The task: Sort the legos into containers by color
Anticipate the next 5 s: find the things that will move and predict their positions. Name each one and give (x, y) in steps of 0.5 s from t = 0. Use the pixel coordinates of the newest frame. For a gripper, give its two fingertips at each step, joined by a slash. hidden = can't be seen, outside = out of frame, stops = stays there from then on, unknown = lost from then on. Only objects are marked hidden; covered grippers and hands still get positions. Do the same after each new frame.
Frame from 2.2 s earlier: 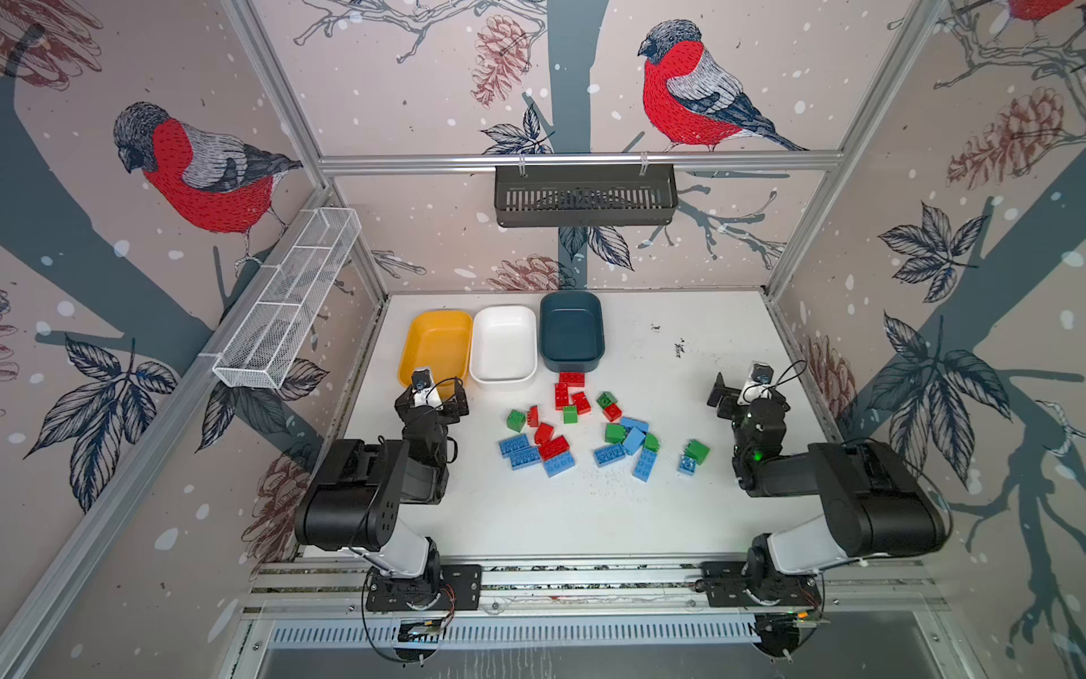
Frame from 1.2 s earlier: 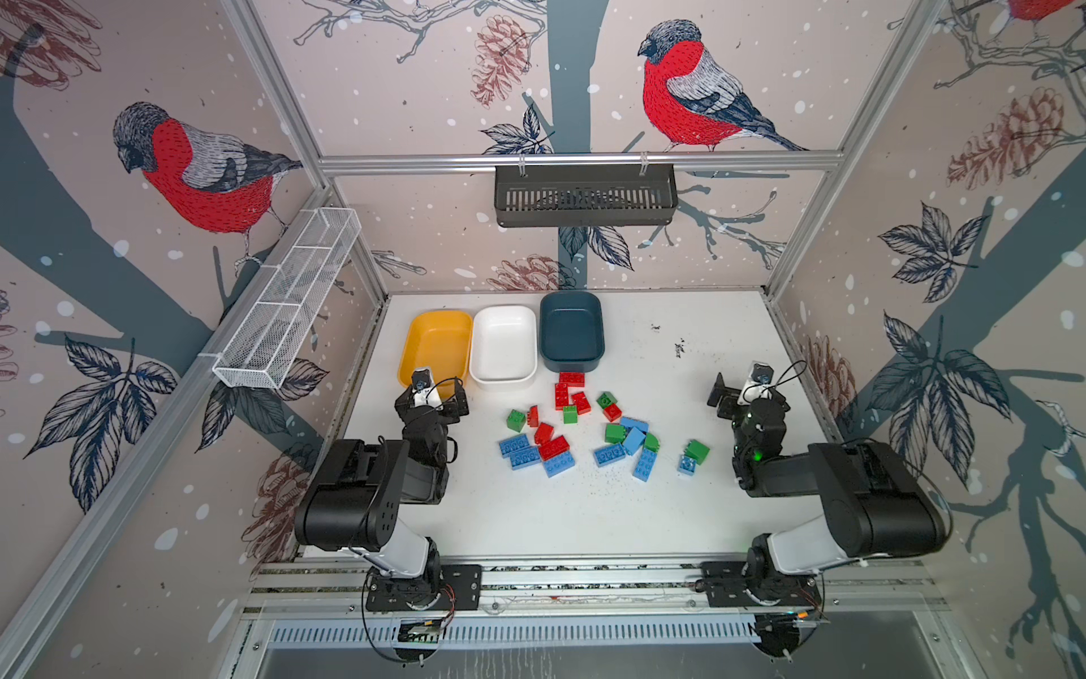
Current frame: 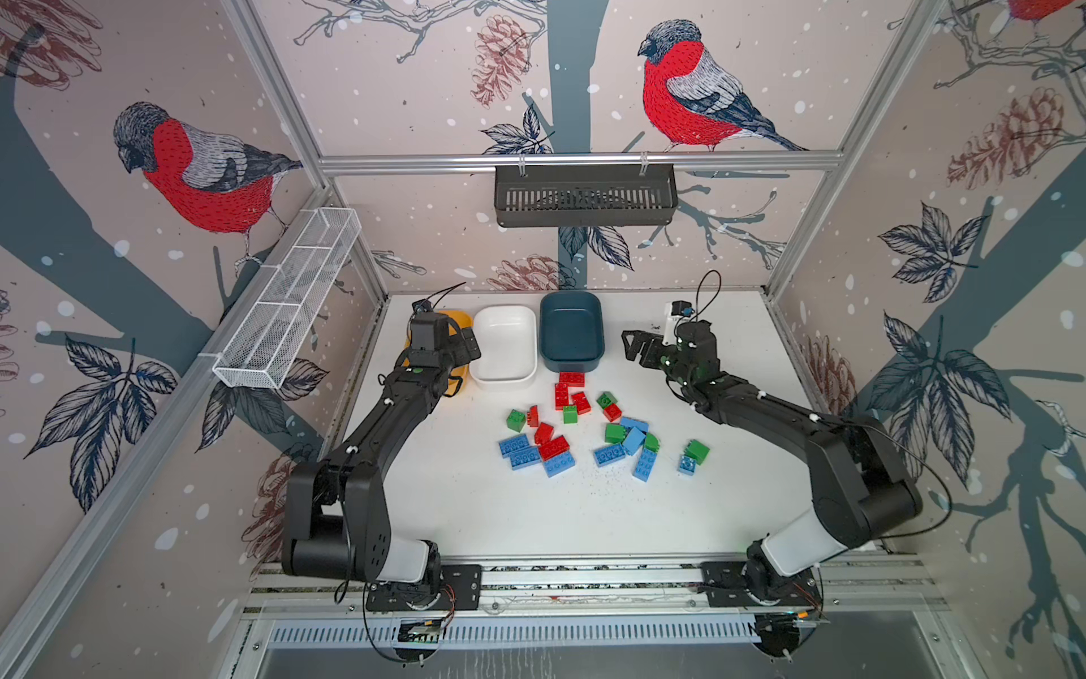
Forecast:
yellow tray: (436, 348) (437, 353) (435, 353) (450, 352) (484, 351) (511, 350) stops
white tray: (504, 345) (504, 345) (502, 345) (516, 343) (550, 343) (578, 345) stops
dark teal tray: (572, 331) (572, 331) (573, 331) (587, 334) (620, 343) (646, 350) stops
red brick: (572, 379) (572, 379) (572, 379) (573, 379) (590, 387) (611, 395) stops
green brick: (606, 401) (606, 401) (606, 401) (606, 401) (612, 405) (622, 413) stops
small red brick: (613, 411) (613, 411) (613, 411) (613, 411) (618, 416) (627, 425) stops
left gripper: (462, 333)/(477, 353) (471, 337)/(483, 348) (468, 345)/(481, 345) (484, 344)/(495, 344) (518, 344)/(528, 344) (545, 347)/(556, 347) (549, 347)/(563, 347) (547, 339)/(563, 347) (536, 334)/(550, 357) (511, 363)/(524, 385) (506, 377)/(521, 397)
right gripper: (624, 334)/(628, 356) (603, 327)/(607, 349) (599, 328)/(605, 341) (612, 336)/(620, 342) (645, 349)/(654, 353) (672, 358)/(681, 362) (673, 355)/(683, 361) (671, 347)/(680, 361) (669, 363)/(673, 383) (660, 412)/(658, 434) (649, 418)/(652, 437)

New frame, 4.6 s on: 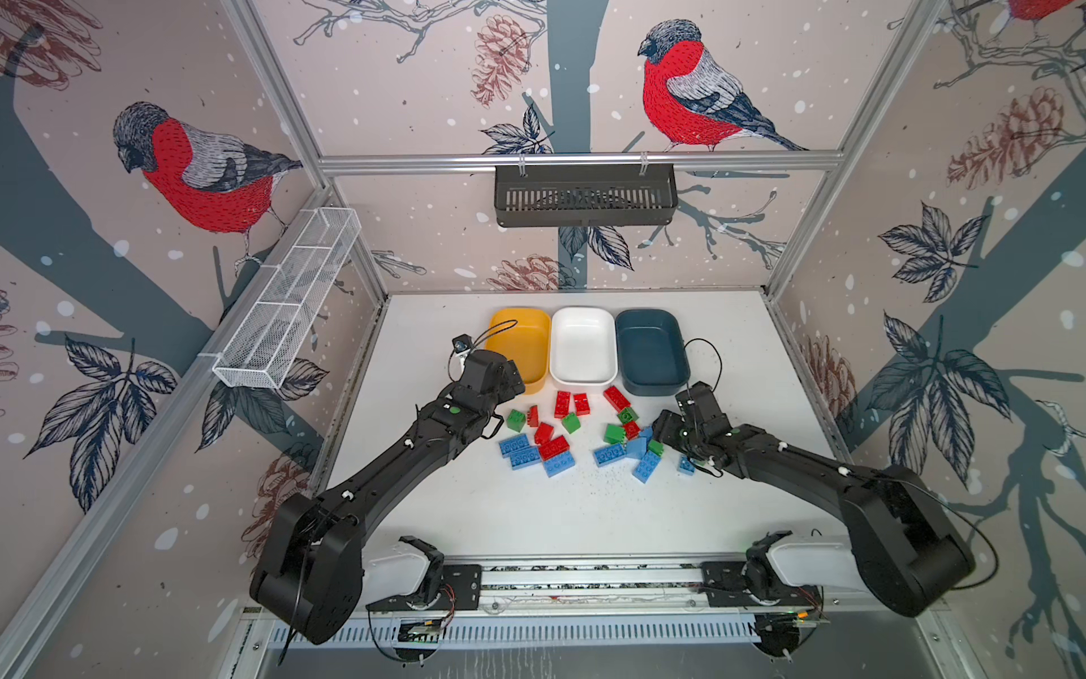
blue brick: (652, 431) hidden hidden hidden hidden (630, 345) stops
left gripper: (507, 370)/(521, 390) (506, 379)/(521, 399) (504, 384)/(518, 405) (519, 391)/(533, 414) (515, 398)/(529, 422) (506, 405)/(520, 429) (511, 405)/(524, 428) (522, 402)/(534, 425) (533, 402)/(543, 428) stops
right gripper: (658, 418)/(657, 438) (647, 418)/(651, 437) (643, 418)/(649, 432) (645, 400)/(648, 415) (637, 369)/(644, 381) (627, 335)/(639, 344) (619, 351)/(628, 366) (610, 381)/(616, 404) (601, 393)/(609, 417) stops

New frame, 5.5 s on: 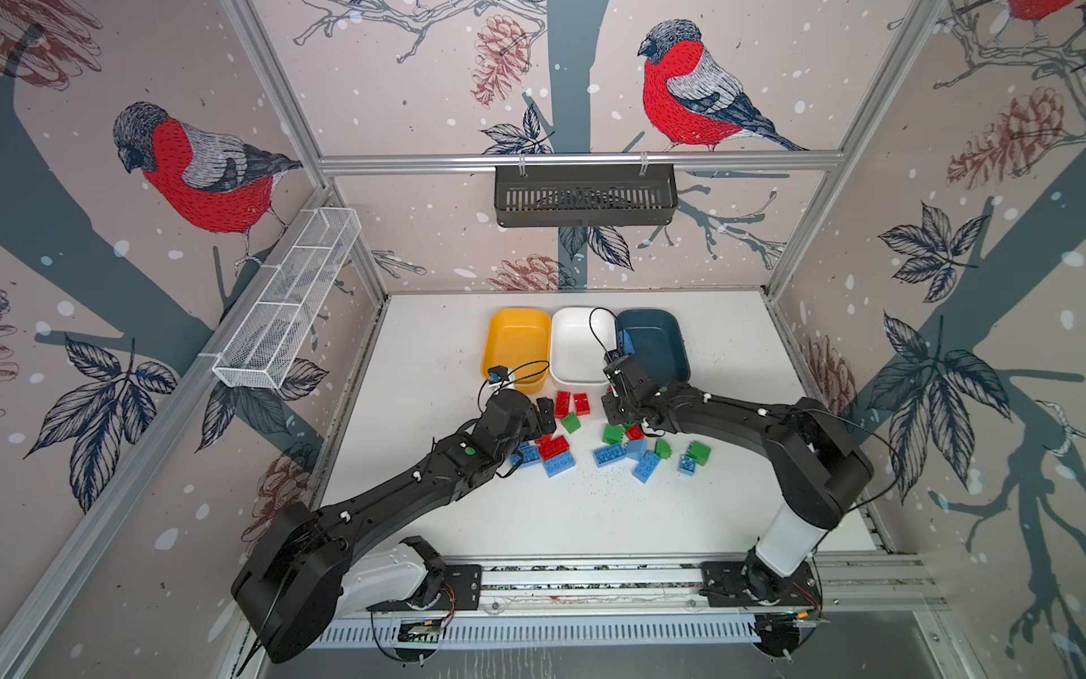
left gripper: (543, 402)/(553, 428) (540, 400)/(551, 425) (537, 398)/(548, 423) (535, 397)/(546, 421) (521, 403)/(531, 424) (514, 409)/(530, 422) (513, 414)/(530, 423) (513, 413)/(528, 421) (511, 394)/(526, 402) (517, 349)/(532, 357) (531, 331)/(546, 343)
right gripper: (606, 401)/(614, 418) (594, 372)/(600, 390) (582, 343)/(586, 362) (576, 325)/(577, 348) (592, 360)/(595, 387) (604, 363)/(606, 390) (611, 359)/(612, 386) (617, 360)/(618, 387) (624, 370)/(624, 395) (639, 380)/(637, 405) (644, 386)/(644, 412)

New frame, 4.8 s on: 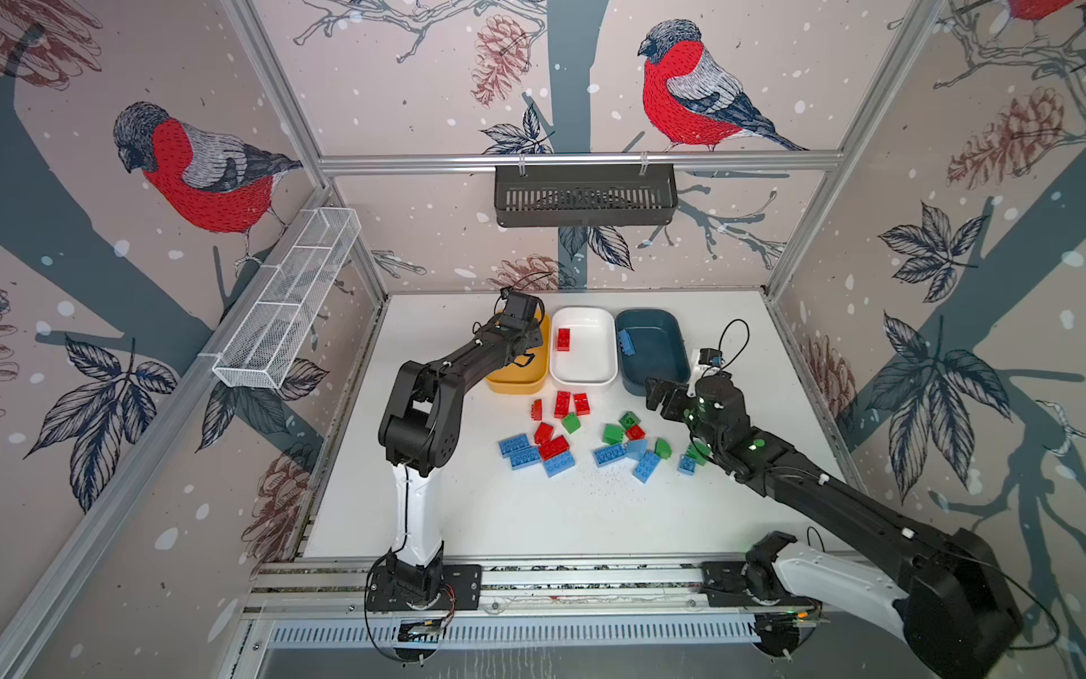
red brick: (580, 402) (580, 402) (580, 402) (580, 402) hidden (582, 406) (587, 362) hidden (579, 350) stops
left gripper: (526, 333)/(541, 339) (540, 332)/(552, 350) (539, 347)/(550, 371) (526, 369)/(536, 394) (523, 379)/(533, 402) (523, 379)/(533, 402) (521, 384)/(531, 409) (525, 388)/(536, 412) (532, 391)/(543, 416) stops
right gripper: (652, 382)/(650, 407) (627, 396)/(630, 421) (598, 405)/(604, 430) (580, 405)/(588, 424) (574, 407)/(587, 412) (577, 412)/(592, 411) (582, 368)/(597, 367) (578, 342)/(581, 364) (579, 360)/(584, 384) (590, 420)/(599, 445) (590, 446)/(601, 474)

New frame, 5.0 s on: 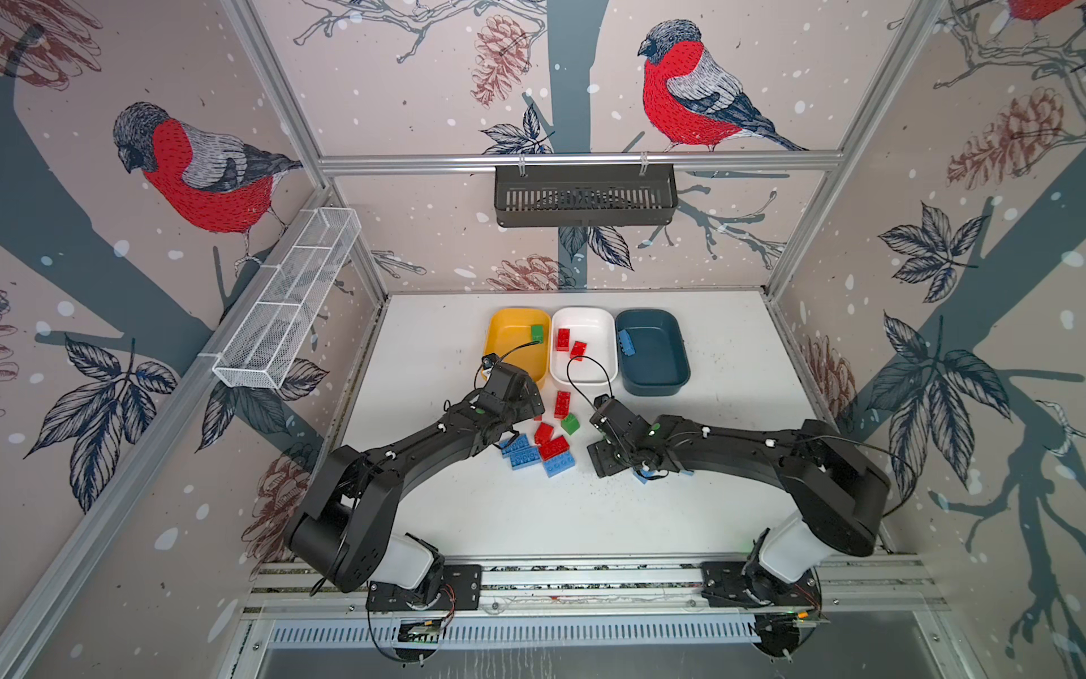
left gripper: (533, 394)/(543, 414) (534, 393)/(544, 415) (544, 397)/(553, 421) (562, 422)/(567, 447) (571, 452)/(575, 475) (565, 453)/(572, 475) (558, 455)/(565, 474) (558, 455)/(565, 473) (567, 452)/(574, 469) (609, 428)/(617, 444) (656, 380)/(665, 394)
right gripper: (590, 446)/(601, 474) (591, 446)/(600, 470) (603, 416)/(613, 438) (634, 356)/(641, 375) (642, 342)/(646, 363) (651, 354)/(651, 377) (653, 356)/(652, 382) (653, 358)/(652, 383) (654, 360)/(652, 384) (672, 362)/(668, 386) (709, 370)/(703, 396)

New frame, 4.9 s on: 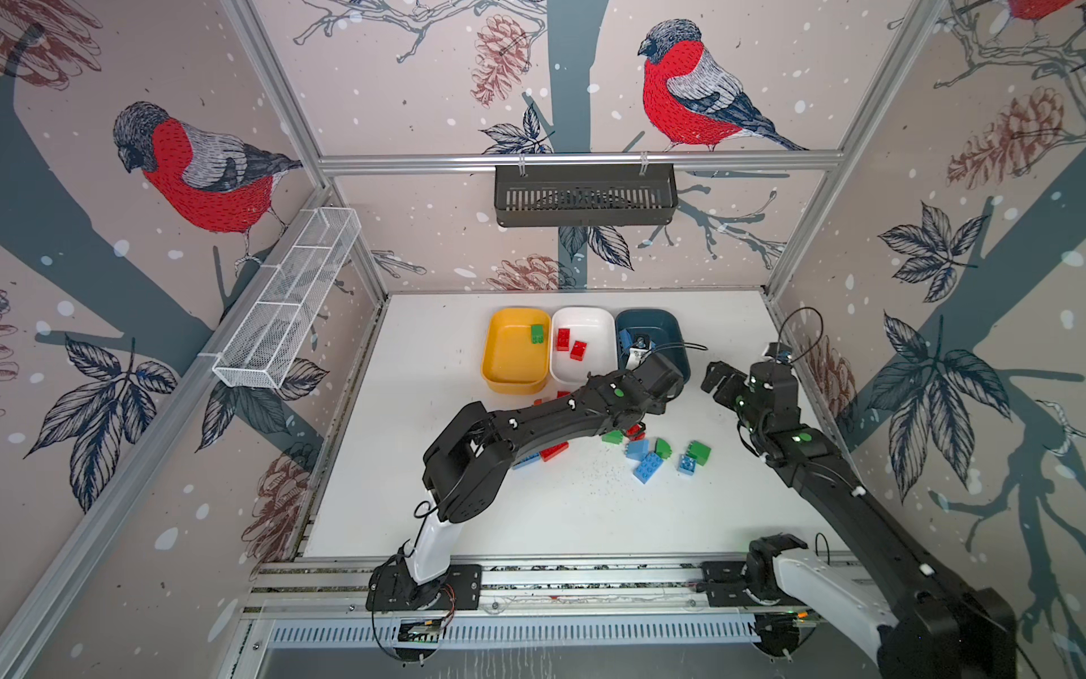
left gripper: (657, 385)/(665, 401) (653, 367)/(666, 376) (652, 356)/(663, 370) (640, 358)/(645, 384) (592, 385)/(596, 411) (607, 411)/(613, 434) (612, 424)/(619, 443) (586, 397)/(593, 413) (541, 361)/(551, 375) (524, 345)/(536, 363) (524, 343)/(536, 367)
right gripper: (713, 363)/(704, 389) (700, 390)/(700, 417) (673, 414)/(676, 440) (636, 429)/(638, 453) (619, 418)/(622, 445) (658, 407)/(655, 433) (669, 402)/(666, 428) (651, 403)/(651, 429) (630, 404)/(633, 429) (617, 407)/(621, 432) (613, 412)/(618, 438)

